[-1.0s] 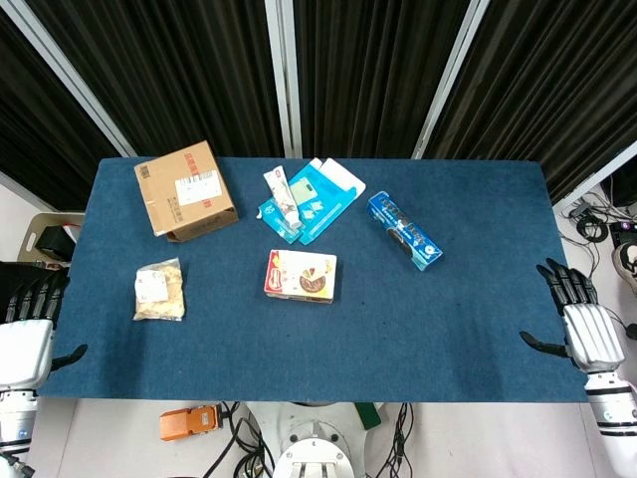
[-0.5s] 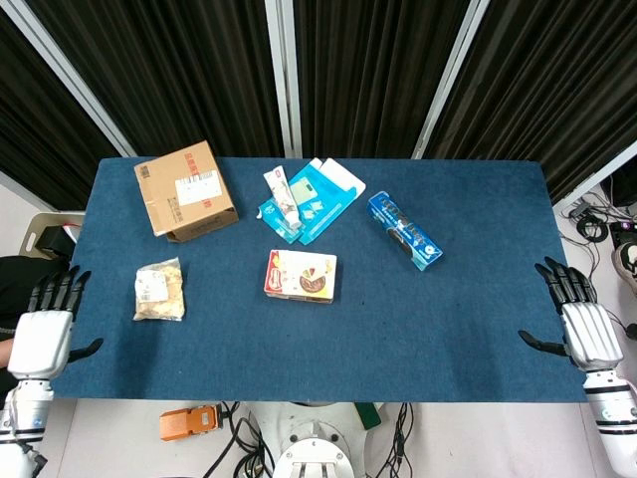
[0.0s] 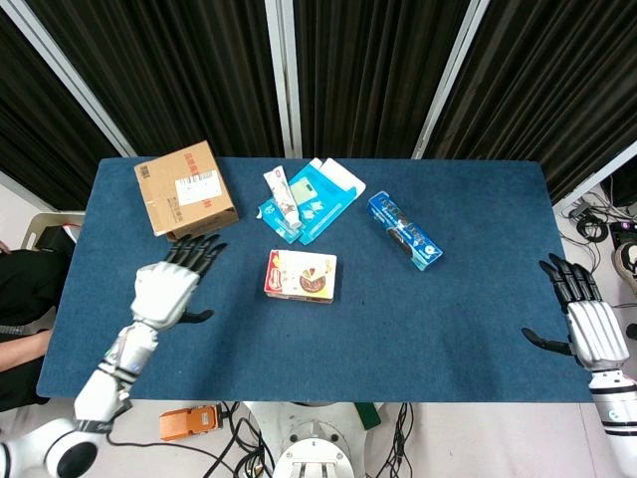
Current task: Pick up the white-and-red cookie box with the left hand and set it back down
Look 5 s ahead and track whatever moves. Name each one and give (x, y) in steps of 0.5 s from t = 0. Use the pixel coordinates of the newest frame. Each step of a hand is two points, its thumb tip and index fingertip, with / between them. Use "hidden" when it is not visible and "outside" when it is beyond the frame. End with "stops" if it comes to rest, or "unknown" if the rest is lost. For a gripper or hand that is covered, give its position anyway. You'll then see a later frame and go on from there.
white-and-red cookie box: (301, 276) (301, 276) (301, 276) (301, 276) (306, 275) (321, 271) (319, 274) (310, 276) (298, 276) stops
left robot hand: (213, 312)/(227, 244) (278, 303)/(297, 239) (308, 304)/(324, 244) (320, 304)/(330, 248) (330, 301)/(336, 249) (344, 291)/(343, 239) (335, 290)/(325, 237) (318, 292)/(312, 241) (303, 294)/(301, 232) (295, 302)/(298, 232) (290, 297)/(303, 227)

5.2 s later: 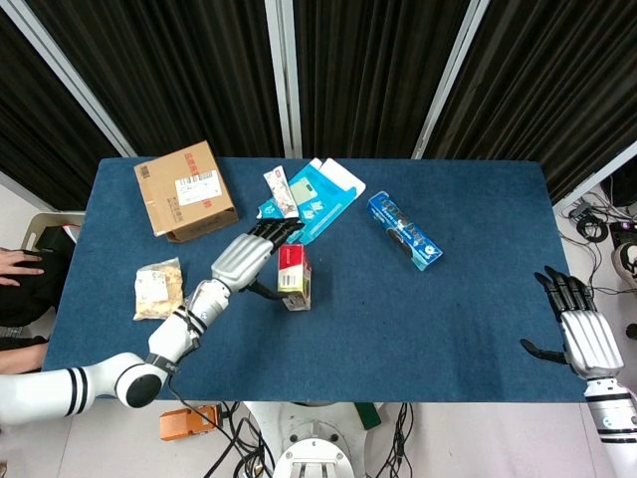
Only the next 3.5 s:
white-and-red cookie box: (295, 277) (294, 277) (293, 275) (292, 271) (306, 259) (306, 268) (303, 273) (302, 274)
left robot hand: (288, 296)/(305, 225) (295, 300)/(313, 234) (291, 296)/(307, 239) (290, 289)/(298, 242) (297, 276)/(299, 229) (295, 286)/(296, 243) (289, 294)/(288, 241) (249, 281)/(247, 216)
right robot hand: (521, 340)/(535, 273) (522, 341)/(535, 275) (523, 341)/(538, 275) (524, 340)/(539, 274) (525, 340)/(540, 274) (526, 340)/(542, 274) (526, 340)/(542, 274) (531, 339)/(550, 273)

